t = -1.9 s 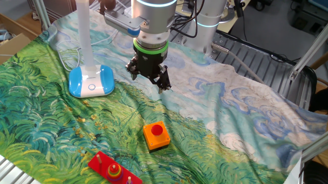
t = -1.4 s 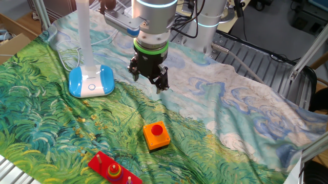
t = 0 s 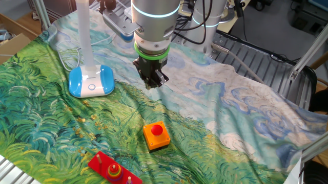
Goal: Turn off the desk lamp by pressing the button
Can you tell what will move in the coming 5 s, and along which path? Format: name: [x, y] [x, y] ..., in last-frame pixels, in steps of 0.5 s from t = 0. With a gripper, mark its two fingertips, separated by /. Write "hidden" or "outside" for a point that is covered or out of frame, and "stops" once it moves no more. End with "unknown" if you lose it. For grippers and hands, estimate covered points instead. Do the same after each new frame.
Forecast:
gripper: [150, 87]/[150, 87] [150, 87]/[150, 87] [150, 87]/[150, 87] [151, 88]/[151, 88] [152, 88]/[152, 88] [152, 88]/[152, 88] [152, 88]/[152, 88] [147, 88]/[147, 88] [135, 86]/[135, 86] [131, 86]/[131, 86] [131, 87]/[131, 87]

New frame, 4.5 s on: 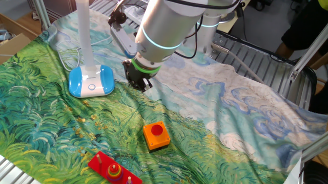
gripper: [131, 86]/[131, 86] [131, 87]/[131, 87] [138, 86]/[138, 86] [139, 88]/[139, 88] [140, 87]/[140, 87] [140, 86]/[140, 86] [136, 89]/[136, 89] [121, 90]/[121, 90] [110, 90]/[110, 90] [104, 90]/[104, 90] [101, 89]/[101, 89]

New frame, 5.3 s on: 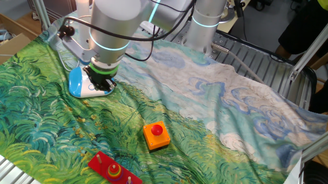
gripper: [98, 89]/[98, 89] [96, 89]/[96, 89] [96, 89]/[96, 89] [96, 89]/[96, 89] [96, 90]/[96, 90] [97, 89]/[97, 89] [97, 93]/[97, 93] [97, 93]/[97, 92] [96, 96]/[94, 92] [96, 99]/[92, 90] [97, 100]/[92, 90]

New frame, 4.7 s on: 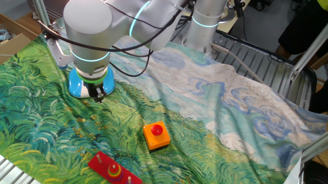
gripper: [96, 99]/[92, 91] [98, 101]/[91, 88] [99, 103]/[91, 89] [100, 105]/[92, 88] [100, 105]/[91, 89] [101, 105]/[93, 88] [101, 105]/[93, 88] [100, 105]/[92, 89] [101, 105]/[93, 88] [103, 102]/[95, 85] [102, 98]/[96, 87]

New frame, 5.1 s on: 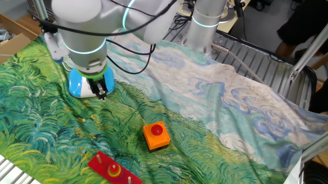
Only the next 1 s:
gripper: [102, 98]/[96, 87] [99, 92]/[95, 85] [97, 86]/[97, 86]

